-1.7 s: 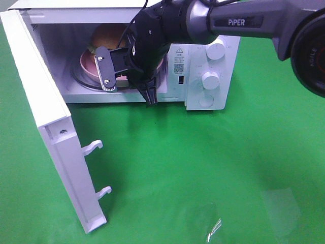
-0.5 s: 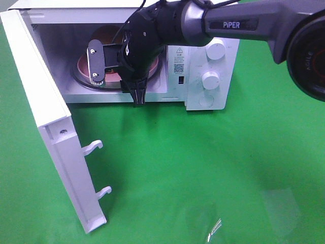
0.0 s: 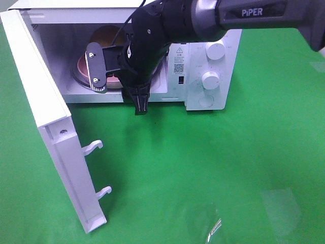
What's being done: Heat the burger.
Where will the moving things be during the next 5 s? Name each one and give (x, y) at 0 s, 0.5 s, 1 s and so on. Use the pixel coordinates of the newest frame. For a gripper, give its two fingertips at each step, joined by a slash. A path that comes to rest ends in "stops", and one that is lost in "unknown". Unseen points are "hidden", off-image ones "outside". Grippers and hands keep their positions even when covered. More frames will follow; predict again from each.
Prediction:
right gripper: (125, 62)/(126, 94) (141, 66)/(140, 99) (156, 69)/(153, 105) (184, 74)/(179, 110) (229, 80)/(224, 117) (256, 84)/(251, 121) outside outside outside outside outside

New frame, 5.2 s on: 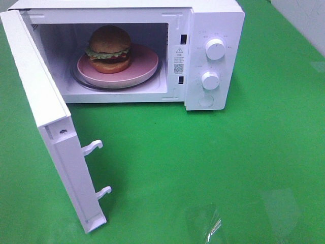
white microwave door: (51, 115) (51, 115) (51, 115) (51, 115) (51, 115) (51, 115) (51, 115) (57, 111) (86, 92) (99, 76) (104, 65)
left gripper: outside outside outside outside outside outside outside (19, 77)/(4, 72) (56, 70)/(25, 66) (95, 59)/(57, 56) (129, 50)/(90, 47)

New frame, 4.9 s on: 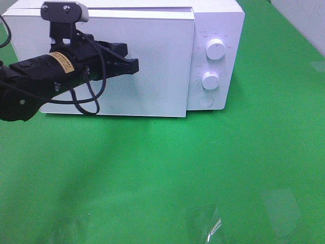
left gripper: (126, 49)/(87, 47) (140, 51)/(101, 48) (154, 53)/(116, 50) (171, 64)/(131, 58) (185, 106)/(134, 89) (151, 118)/(89, 99) outside outside outside outside outside

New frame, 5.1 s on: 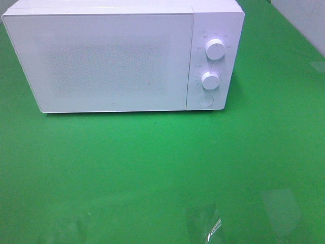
right gripper: outside outside outside outside outside outside (314, 61)/(324, 61) (283, 72)/(309, 72) (243, 87)/(289, 86) (214, 94)/(270, 93) (204, 91)/(256, 90)

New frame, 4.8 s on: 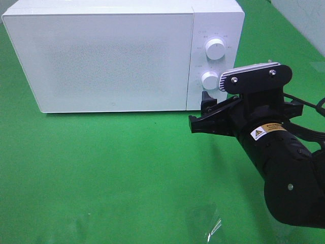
right gripper: (205, 93)/(258, 92) (202, 87)/(252, 86) (202, 82)/(249, 81) (196, 76)/(239, 76) (191, 72)/(232, 72) (190, 74)/(230, 74) (192, 78)/(228, 78) (201, 79)/(219, 81) (203, 76)/(217, 84) (207, 73)/(213, 88) (210, 72)/(210, 89)

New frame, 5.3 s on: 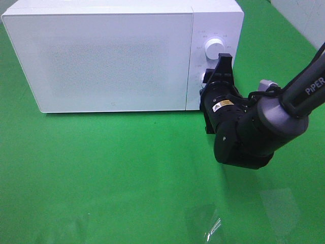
right gripper: (211, 72)/(209, 89) (211, 72)/(209, 89) (210, 72)/(210, 89) (197, 63)/(198, 99) (192, 71)/(207, 101) (194, 76)/(216, 93) (201, 79)/(224, 79) (209, 124)/(244, 101) (270, 156)/(300, 120) outside outside

